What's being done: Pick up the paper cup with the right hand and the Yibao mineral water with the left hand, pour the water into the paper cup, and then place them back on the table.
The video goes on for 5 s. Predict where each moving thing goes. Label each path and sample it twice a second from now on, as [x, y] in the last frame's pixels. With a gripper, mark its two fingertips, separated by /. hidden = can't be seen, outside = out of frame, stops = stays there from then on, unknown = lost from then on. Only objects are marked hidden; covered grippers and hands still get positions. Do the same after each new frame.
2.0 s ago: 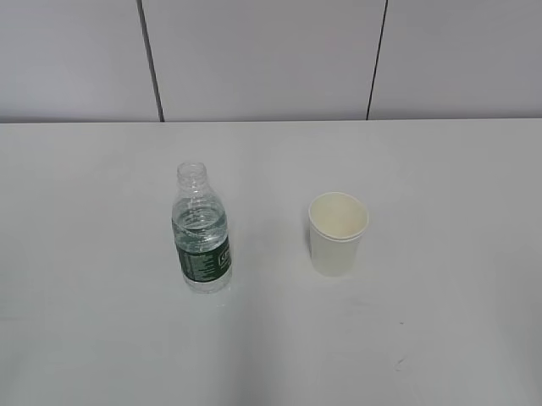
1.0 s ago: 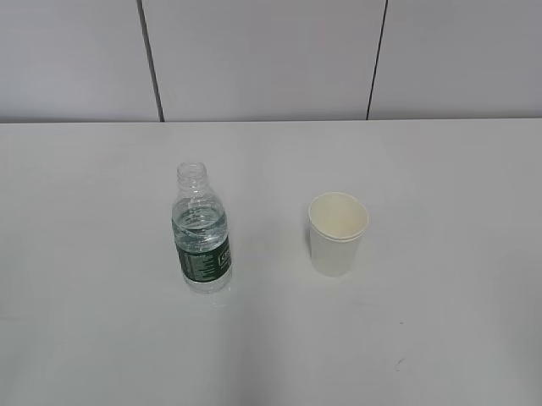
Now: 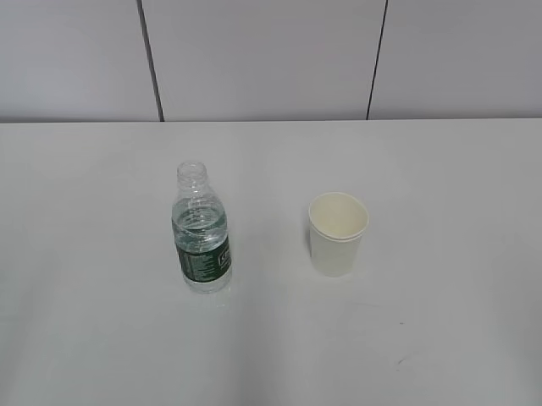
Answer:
robot's left gripper: outside outside outside outside outside outside/[30, 208] outside/[37, 207] [19, 220]/[68, 233] [46, 267]/[90, 284] [73, 309]/[111, 331] [92, 297]/[124, 319]
robot's right gripper: outside outside outside outside outside [537, 210]/outside [478, 190]/[537, 173] [447, 202]/[497, 183] [430, 231]/[476, 210] [413, 301]/[452, 274] [405, 320]/[442, 292]

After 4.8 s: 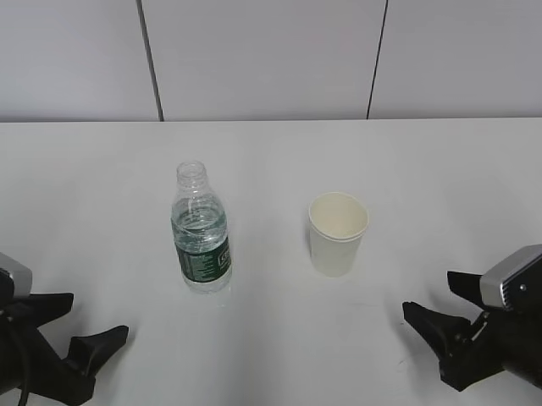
robot's left gripper: [78, 308]/[114, 332] [101, 282]/[133, 303] [137, 259]/[165, 280] [167, 242]/[191, 264] [202, 238]/[225, 261] [216, 230]/[239, 252] [215, 234]/[239, 256] [216, 235]/[237, 254] stops
robot's right gripper: [410, 311]/[448, 283] [389, 312]/[423, 284] [385, 312]/[418, 283] [385, 312]/[418, 283] [385, 312]/[418, 283] [385, 312]/[418, 283] [385, 310]/[418, 282] [385, 310]/[418, 282] [378, 298]/[411, 269] [360, 285]/[395, 254] [346, 271]/[380, 247]

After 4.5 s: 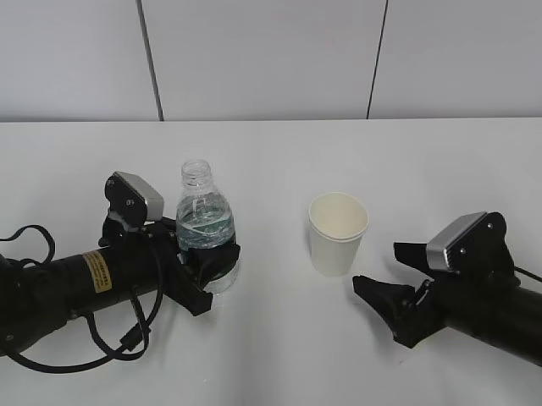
clear water bottle with green label: [207, 231] [207, 231] [207, 231] [207, 231] [207, 231] [205, 229] [194, 214] [185, 206] [182, 203] stops
white paper cup: [337, 233] [336, 232] [335, 231] [334, 229] [334, 228] [330, 231] [317, 240] [304, 249] [277, 254] [245, 259] [246, 264]
robot's left gripper: [218, 237]/[234, 252] [218, 237]/[234, 252] [218, 237]/[234, 252] [218, 237]/[234, 252] [218, 237]/[234, 252] [217, 236]/[234, 250] [204, 218]/[222, 233] [193, 204]/[210, 223] [187, 198]/[204, 220] [185, 185]/[201, 208] [187, 184]/[199, 209]
robot's right gripper: [360, 285]/[395, 254] [345, 270]/[379, 246] [327, 260]/[357, 234] [318, 258]/[345, 230] [315, 251]/[342, 222] [317, 251]/[341, 226] [301, 269]/[319, 238] [295, 274]/[309, 241] [275, 287]/[287, 252] [236, 287]/[249, 249] [237, 290]/[251, 254]

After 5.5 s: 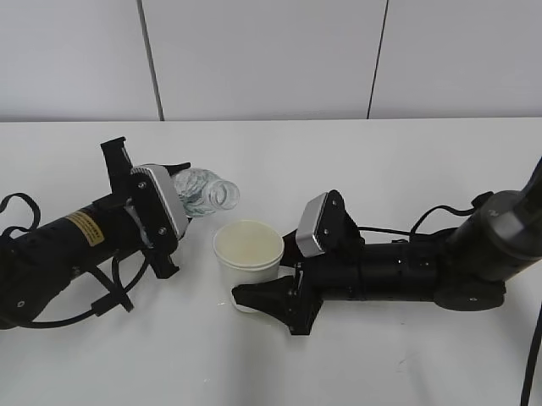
robot's left gripper: [190, 172]/[201, 198] [191, 165]/[199, 190] [188, 162]/[194, 188] [188, 162]/[193, 187] [189, 162]/[192, 186] [189, 162]/[191, 186] [185, 158]/[187, 182] stops
robot's right gripper: [241, 293]/[255, 258] [238, 279]/[254, 246] [237, 288]/[251, 252] [236, 290]/[250, 254] [237, 297]/[249, 260] [237, 300]/[249, 262] stops

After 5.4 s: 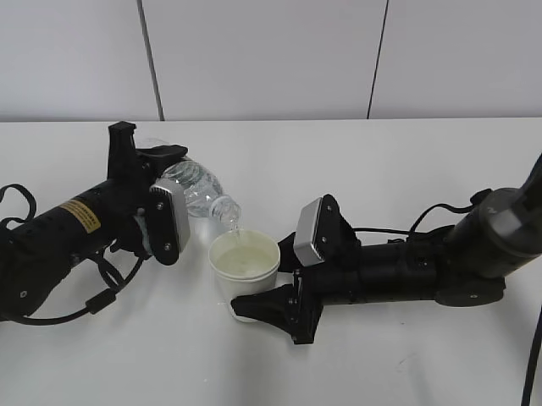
clear water bottle with green label: [185, 183] [176, 172] [193, 174] [196, 199] [203, 220] [222, 231] [231, 233] stops
white paper cup: [245, 275] [246, 269] [252, 258] [284, 236] [311, 220] [323, 220] [328, 215] stops
robot's left gripper: [185, 155]/[188, 180] [179, 158]/[197, 178] [202, 176]/[221, 189] [197, 199]/[213, 214] [213, 227]/[227, 245] [241, 239]/[253, 257] [244, 239]/[257, 256] [246, 244]/[259, 262] [239, 235]/[260, 263] [194, 249]/[216, 275] [146, 224]/[173, 242]
robot's right gripper: [239, 303]/[251, 265] [239, 297]/[252, 260] [244, 282]/[259, 248] [279, 255]/[296, 228] [296, 236]/[317, 212] [306, 241]/[329, 217] [314, 229]/[339, 207] [313, 231]/[338, 209] [311, 235]/[340, 209] [331, 247]/[364, 224] [366, 255]/[403, 240]

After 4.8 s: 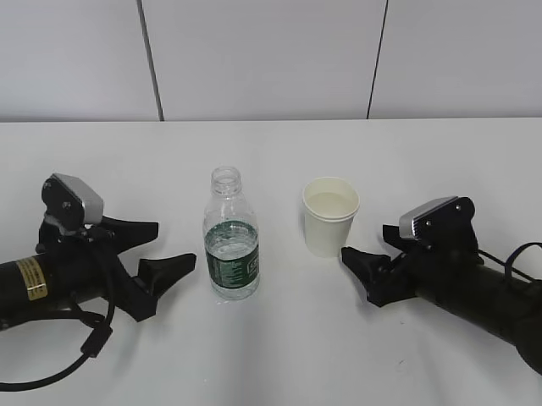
robot's left gripper: [163, 236]/[187, 258] [118, 210]/[150, 223] [89, 209]/[125, 218] [85, 183]/[121, 190] [64, 178]/[103, 184] [52, 193]/[94, 194] [46, 188]/[88, 190] [24, 191]/[68, 194] outside/[8, 228] outside outside
robot's right gripper: [348, 256]/[383, 236] [390, 222]/[429, 213] [399, 220]/[439, 216] [411, 196]/[453, 194] [427, 197]/[471, 194] [452, 183]/[501, 179] [437, 173]/[484, 171] [461, 135]/[512, 130] [518, 184]/outside outside outside

